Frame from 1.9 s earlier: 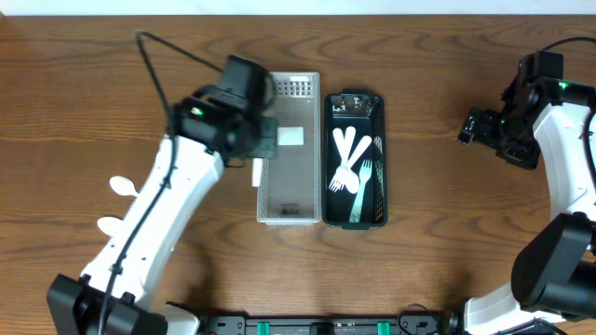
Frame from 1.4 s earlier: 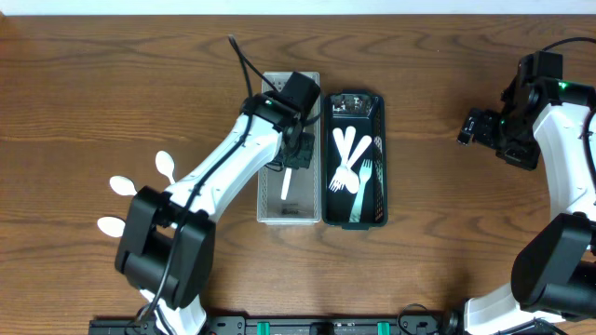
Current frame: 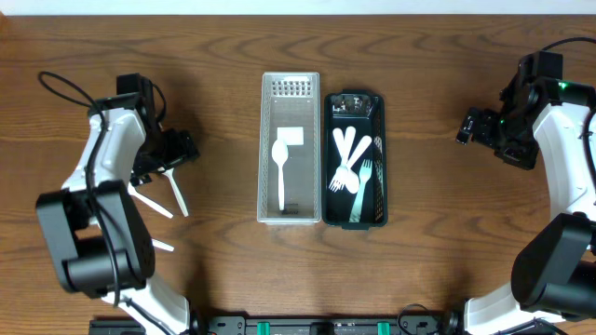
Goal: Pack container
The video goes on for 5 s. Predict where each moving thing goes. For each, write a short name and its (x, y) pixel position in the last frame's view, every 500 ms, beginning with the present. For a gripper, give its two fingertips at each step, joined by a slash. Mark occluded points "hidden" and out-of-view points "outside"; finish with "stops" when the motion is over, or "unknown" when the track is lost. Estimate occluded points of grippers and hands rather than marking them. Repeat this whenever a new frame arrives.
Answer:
white plastic spoon: (172, 182) (172, 182) (176, 181) (195, 163) (213, 146) (252, 144) (295, 160) (297, 172) stops
robot's left gripper: (151, 178)/(190, 160) (162, 186)/(200, 169) (174, 182)/(188, 176) (180, 180)/(183, 179) (183, 184)/(184, 183) (271, 130)/(272, 130) (291, 161)/(299, 163) (246, 136)/(282, 140) (85, 177)/(124, 137) (116, 202)/(142, 165) (129, 210)/(153, 176)

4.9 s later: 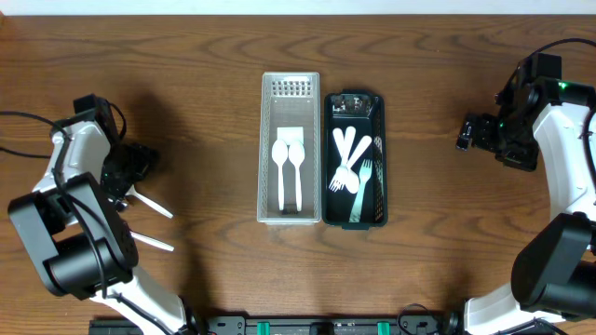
white plastic spoon: (140, 196) (140, 196) (140, 196) (140, 196) (143, 191) (155, 197) (206, 188) (266, 175) (292, 173) stops
robot's left gripper: (127, 207)/(151, 173) (130, 210)/(154, 176) (131, 206)/(154, 173) (135, 201)/(151, 178) (142, 191)/(144, 188) (149, 194)/(149, 194) (206, 159)/(207, 159) (291, 152)/(292, 152) (279, 163)/(292, 166) (205, 141)/(251, 142) (88, 217)/(114, 173)

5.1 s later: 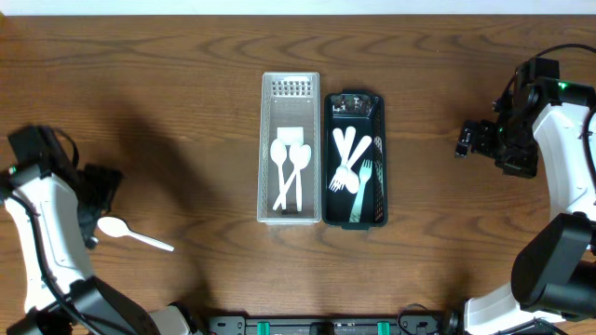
white plastic spoon: (133, 234) (133, 234) (133, 234) (132, 237) (143, 239) (198, 159) (283, 161) (282, 181) stops
robot's left gripper: (93, 234)/(114, 189) (125, 260)/(140, 218) (123, 258)/(139, 219) (128, 241)/(130, 236) (144, 239)/(144, 238) (201, 150)/(202, 150) (286, 151)/(287, 151) (274, 157)/(300, 167) (189, 83)/(241, 86) (149, 79)/(198, 73) (135, 117)/(189, 109)
robot's right gripper: (457, 154)/(503, 170) (457, 155)/(503, 171) (457, 155)/(503, 171) (457, 155)/(503, 171) (457, 155)/(503, 171) (457, 155)/(502, 171) (456, 155)/(502, 171) (455, 154)/(501, 170) (425, 106)/(471, 111) (410, 74)/(457, 67) (431, 105)/(485, 96)

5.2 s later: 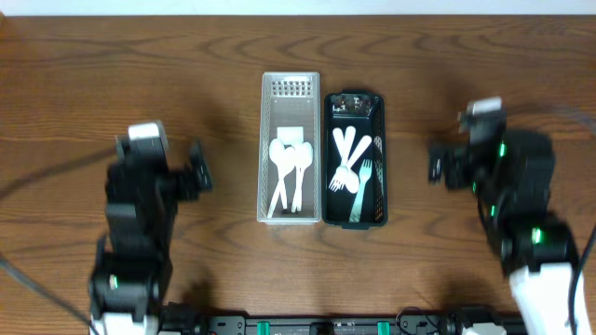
robot's left gripper: (143, 155)/(197, 149) (145, 186)/(195, 177) (145, 186)/(195, 177) (145, 186)/(195, 177) (145, 186)/(195, 177) (145, 186)/(195, 177) (145, 186)/(195, 177) (145, 186)/(195, 177) (148, 201)/(198, 194) (151, 187)/(200, 181) (156, 191)/(204, 186)
robot's right gripper: (428, 148)/(481, 138) (437, 162)/(492, 159) (432, 181)/(483, 177) (428, 216)/(477, 210) (435, 208)/(488, 203) (434, 179)/(490, 175) (428, 188)/(480, 183) stops

